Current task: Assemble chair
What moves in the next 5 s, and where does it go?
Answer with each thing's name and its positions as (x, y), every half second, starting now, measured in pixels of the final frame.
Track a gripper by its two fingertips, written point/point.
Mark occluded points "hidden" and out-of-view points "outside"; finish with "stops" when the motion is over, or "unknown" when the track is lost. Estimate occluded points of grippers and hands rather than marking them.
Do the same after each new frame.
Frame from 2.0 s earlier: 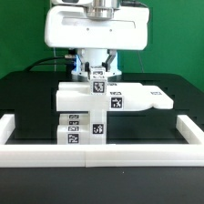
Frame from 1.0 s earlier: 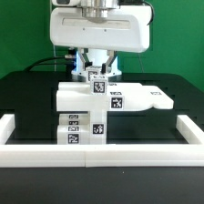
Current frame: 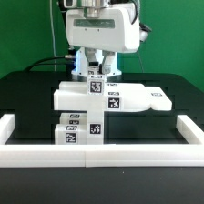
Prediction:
gripper: (94, 71)/(103, 73) (87, 70)/(114, 73) (84, 71)/(116, 73) (83, 72)/(114, 72) (85, 72)/(109, 72) (91, 72)/(105, 72) (91, 72)/(105, 72) (93, 72)/(105, 73) (94, 72)/(105, 73) (87, 72)/(116, 74) (83, 72)/(115, 73)

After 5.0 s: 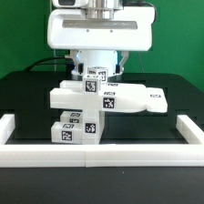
gripper: (83, 72)/(115, 73) (83, 73)/(113, 72) (87, 73)/(106, 72) (90, 73)/(102, 72) (90, 73)/(103, 73) (91, 72)/(104, 73) (92, 72)/(104, 74) (94, 72)/(104, 74) (91, 72)/(111, 75) (87, 72)/(116, 74) (85, 73)/(117, 74)

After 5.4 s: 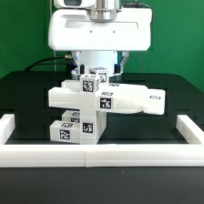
gripper: (84, 74)/(115, 73) (88, 74)/(109, 73) (92, 73)/(105, 73) (92, 73)/(106, 74) (94, 73)/(106, 74) (96, 73)/(106, 75) (91, 72)/(112, 75) (86, 73)/(117, 75) (84, 73)/(116, 74) (86, 74)/(110, 73) (92, 74)/(105, 73)

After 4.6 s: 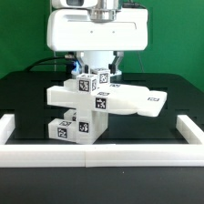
gripper: (86, 74)/(110, 73) (92, 74)/(105, 73) (92, 73)/(106, 74) (93, 73)/(106, 74) (95, 73)/(106, 74) (97, 73)/(105, 75) (95, 72)/(108, 75) (89, 72)/(116, 74) (86, 73)/(117, 74) (84, 74)/(115, 73) (89, 74)/(109, 73)

